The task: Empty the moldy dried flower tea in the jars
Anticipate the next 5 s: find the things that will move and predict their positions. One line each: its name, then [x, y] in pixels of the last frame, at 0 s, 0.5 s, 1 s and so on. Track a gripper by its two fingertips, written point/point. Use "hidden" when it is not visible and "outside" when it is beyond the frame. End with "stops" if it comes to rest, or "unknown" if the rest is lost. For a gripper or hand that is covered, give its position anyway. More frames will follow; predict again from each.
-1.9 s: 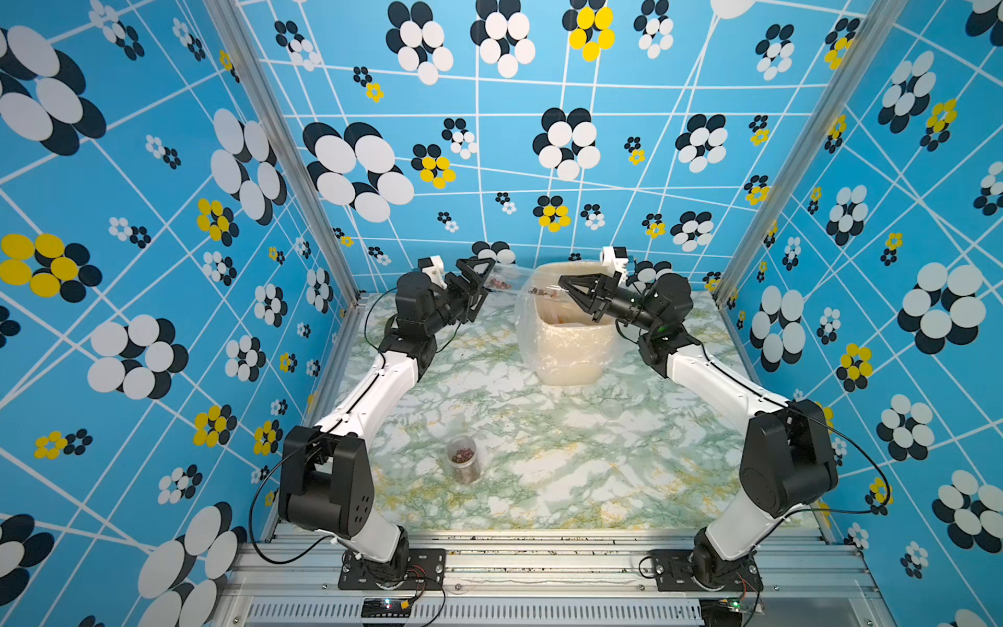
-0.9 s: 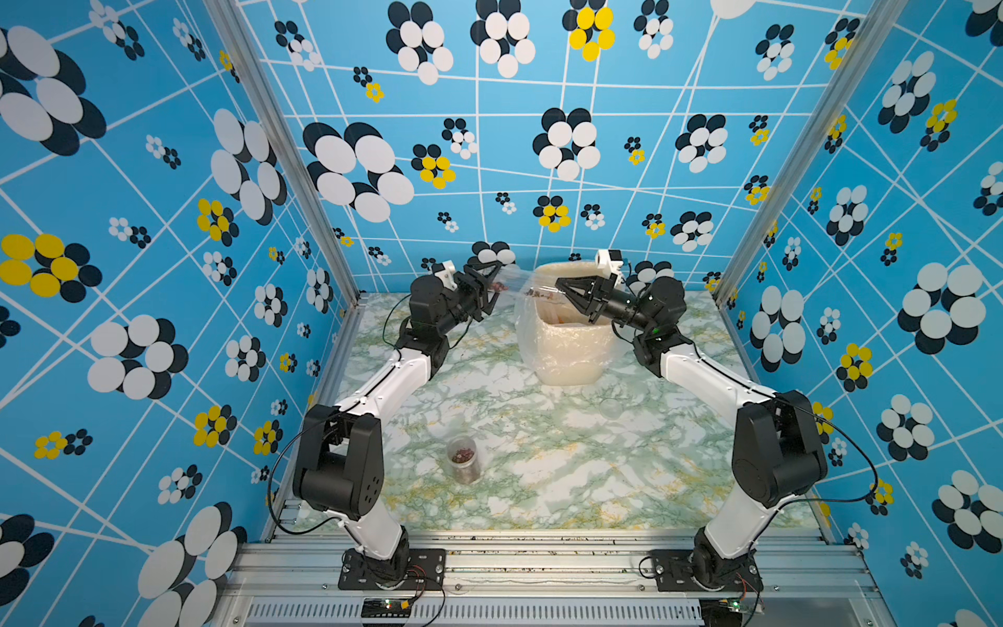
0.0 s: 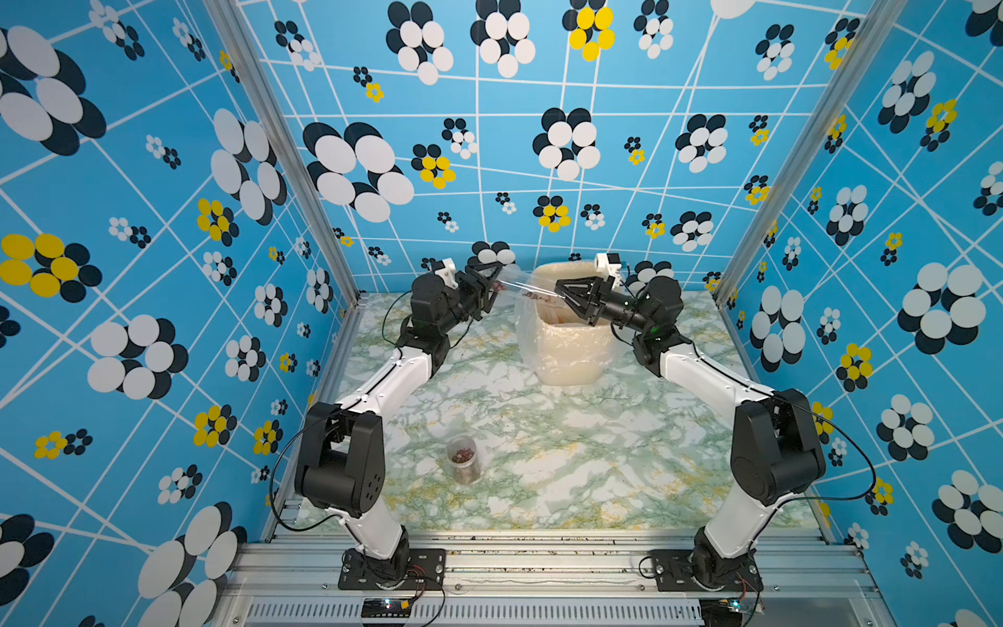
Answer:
clear plastic jar: [527, 287] [527, 292] [527, 295] [529, 297] [534, 298] [542, 298] [553, 305] [555, 303] [561, 300] stops
robot's left gripper: [499, 280]/[500, 264] [499, 282]/[503, 267] [497, 283]/[502, 268] [499, 279]/[507, 266] [503, 276]/[515, 265] [517, 267]/[537, 264] [539, 265]/[563, 272] [542, 262]/[564, 264] [548, 264]/[570, 266] [555, 255]/[578, 260] [546, 255]/[568, 257]
robot's right gripper: [558, 282]/[556, 288] [562, 287]/[562, 298] [574, 292]/[580, 304] [589, 308]/[607, 317] [597, 332]/[622, 339] [604, 350]/[633, 355] [608, 355]/[639, 359] [609, 360]/[640, 364] stops

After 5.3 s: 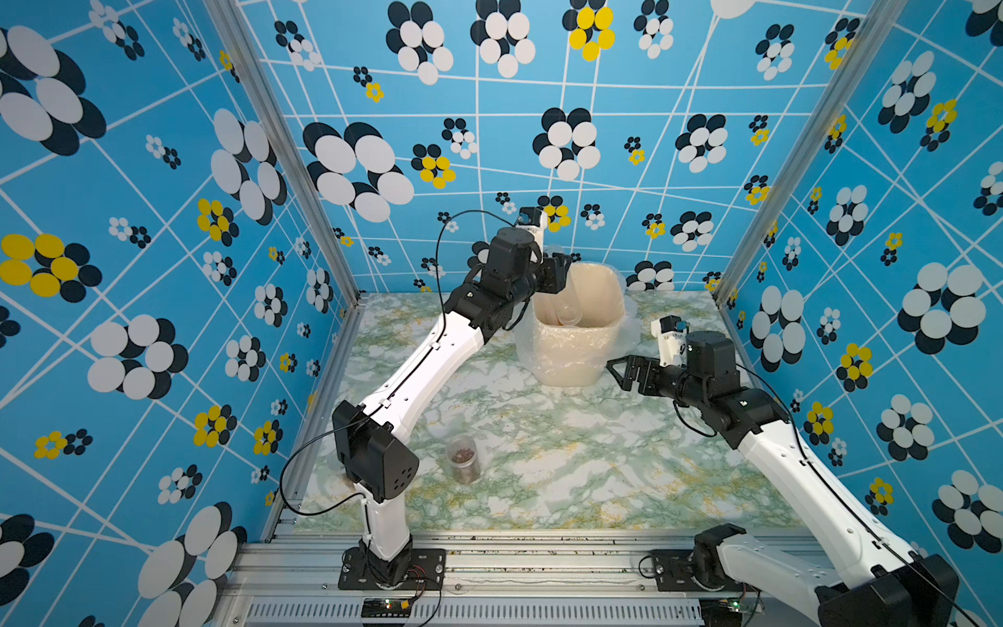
robot's left gripper: [545, 255]/[567, 257] [537, 268]/[557, 266] [535, 261]/[558, 263] [531, 253]/[554, 254] [542, 259]/[565, 261] [540, 257]/[563, 259] [531, 258]/[553, 257] [541, 261]/[564, 263] [549, 261]/[572, 264] [548, 262]/[571, 264] [521, 263]/[538, 256]

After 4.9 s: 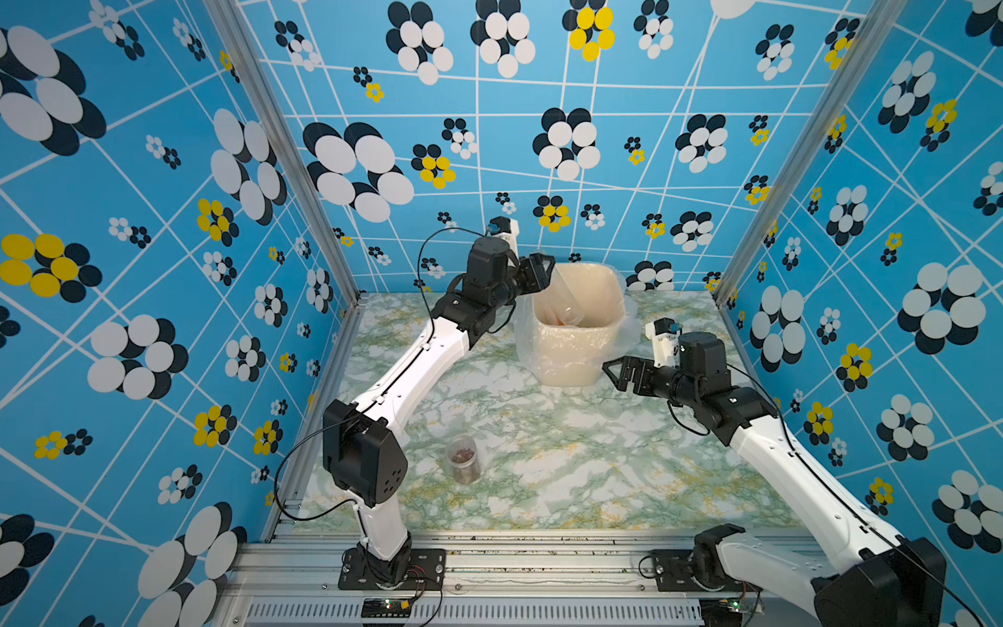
robot's left gripper: [532, 262]/[551, 257] [522, 260]/[531, 248] [524, 259]/[529, 244] [525, 260]/[530, 246] [527, 261]/[530, 247] [527, 262]/[530, 247] [528, 262]/[531, 247] [530, 263]/[533, 248] [530, 262]/[533, 247] [527, 269]/[535, 246] [490, 267]/[514, 249]
robot's right gripper: [604, 366]/[635, 371] [605, 343]/[629, 352] [608, 304]/[614, 325] [602, 280]/[601, 305] [592, 271]/[588, 294] [587, 270]/[583, 291] stops

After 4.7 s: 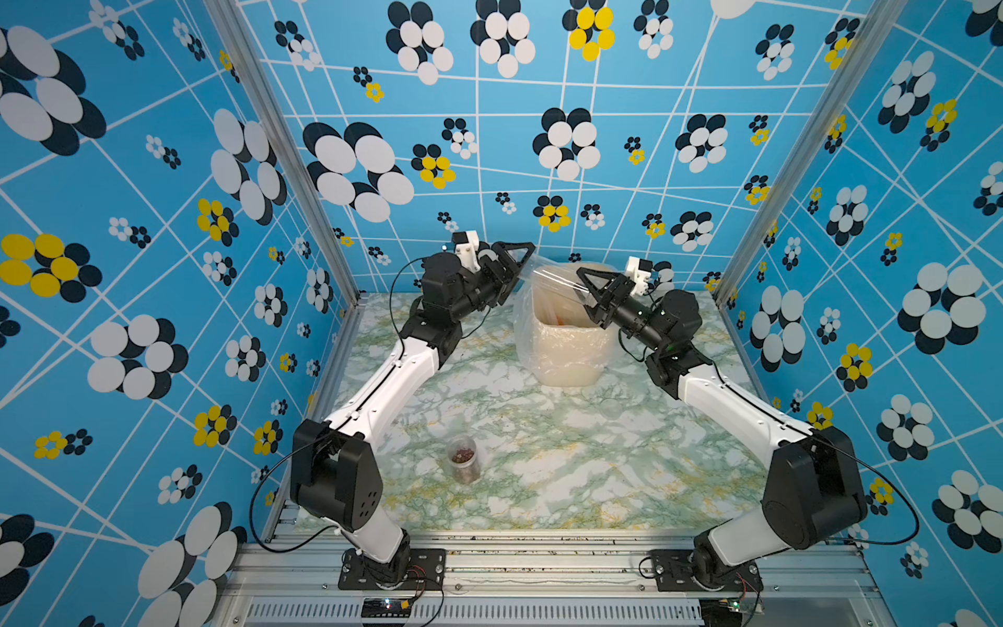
clear plastic jar: [559, 277] [565, 279] [577, 313] [596, 359] [614, 393] [629, 385] [635, 377] stops
robot's left gripper: [519, 270]/[532, 246] [469, 269]/[502, 256] [466, 320]/[503, 327] [469, 335]/[505, 348] [466, 345]/[503, 364] [469, 354]/[504, 372] stops
robot's right gripper: [578, 271]/[575, 285] [589, 273]/[587, 286] [606, 309]/[613, 317] [615, 358]/[629, 361] [620, 383]/[641, 383] [633, 369]/[656, 368] [634, 353]/[656, 353] [629, 354]/[651, 354] [627, 355]/[650, 355] [622, 352]/[653, 352] [633, 346]/[667, 345]

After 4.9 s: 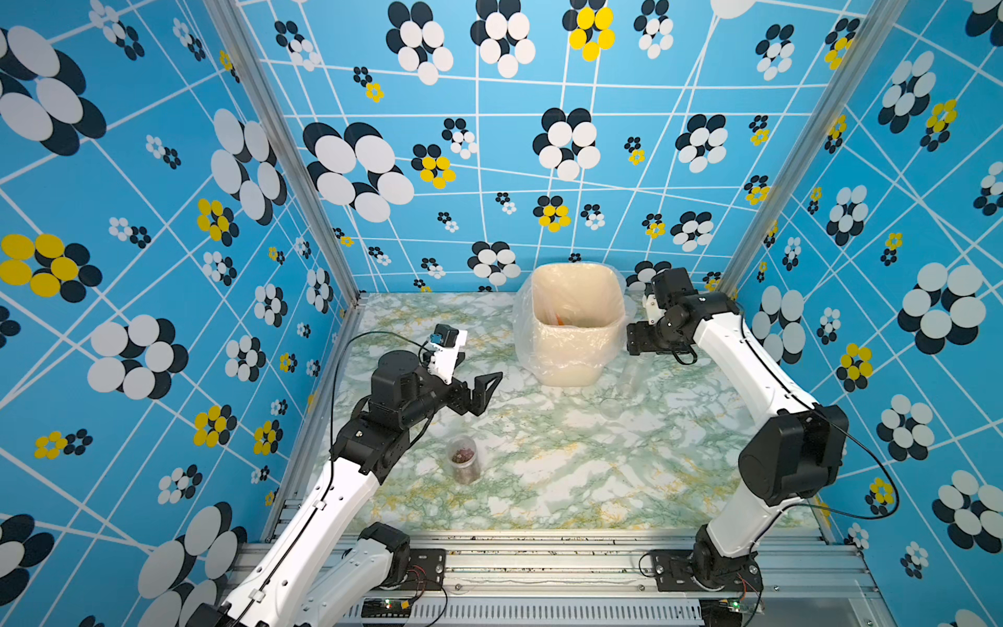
clear jar with dried flower tea: [462, 458] [462, 458] [462, 458] [462, 458] [462, 458] [462, 458] [462, 458] [462, 456] [481, 437] [528, 409] [557, 396]
robot's left gripper: [467, 355]/[502, 375] [467, 356]/[502, 374] [453, 369]/[490, 376] [437, 367]/[473, 367] [435, 365]/[471, 367] [433, 366]/[469, 367] [431, 366]/[468, 367] [431, 366]/[467, 367] [430, 363]/[467, 366] [469, 358]/[500, 370] [519, 383]/[546, 415]
robot's right gripper: [629, 347]/[662, 347] [641, 353]/[678, 352] [580, 371]/[607, 352] [502, 425]/[515, 388] [475, 462]/[478, 420] [461, 471]/[461, 431] [460, 472]/[459, 440] [457, 468]/[457, 440] [471, 453]/[476, 424] [522, 409]/[535, 383] [563, 386]/[582, 371]

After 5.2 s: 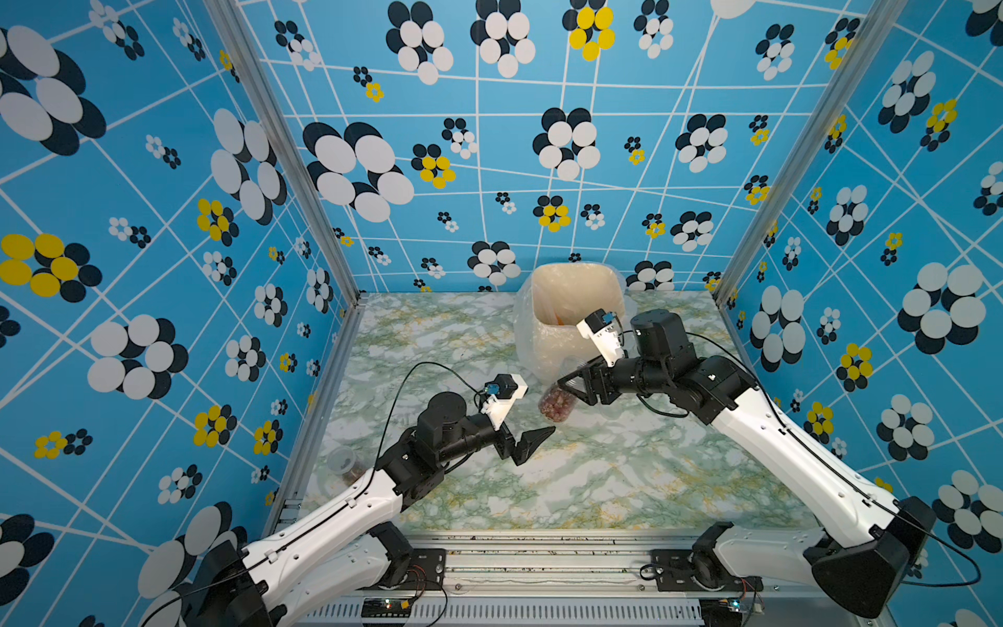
clear jar with dried flower tea: [561, 395] [555, 394] [553, 393] [553, 393] [551, 395] [547, 399] [545, 400] [547, 409] [551, 423] [551, 421] [546, 405]
robot's left gripper: [529, 390]/[554, 427] [532, 387]/[559, 423] [542, 385]/[564, 416] [544, 385]/[561, 408] [544, 384]/[562, 408] [539, 384]/[554, 410] [538, 385]/[553, 412] [540, 392]/[554, 419] [553, 424]/[559, 451] [553, 427]/[558, 452] [539, 393]/[551, 419]
robot's right gripper: [560, 384]/[577, 372] [553, 379]/[570, 373] [548, 378]/[564, 373] [547, 380]/[563, 376] [550, 381]/[568, 376] [559, 377]/[583, 373] [554, 387]/[576, 386] [556, 394]/[572, 391] [567, 427]/[572, 406] [567, 429]/[568, 404] [563, 402]/[579, 376]

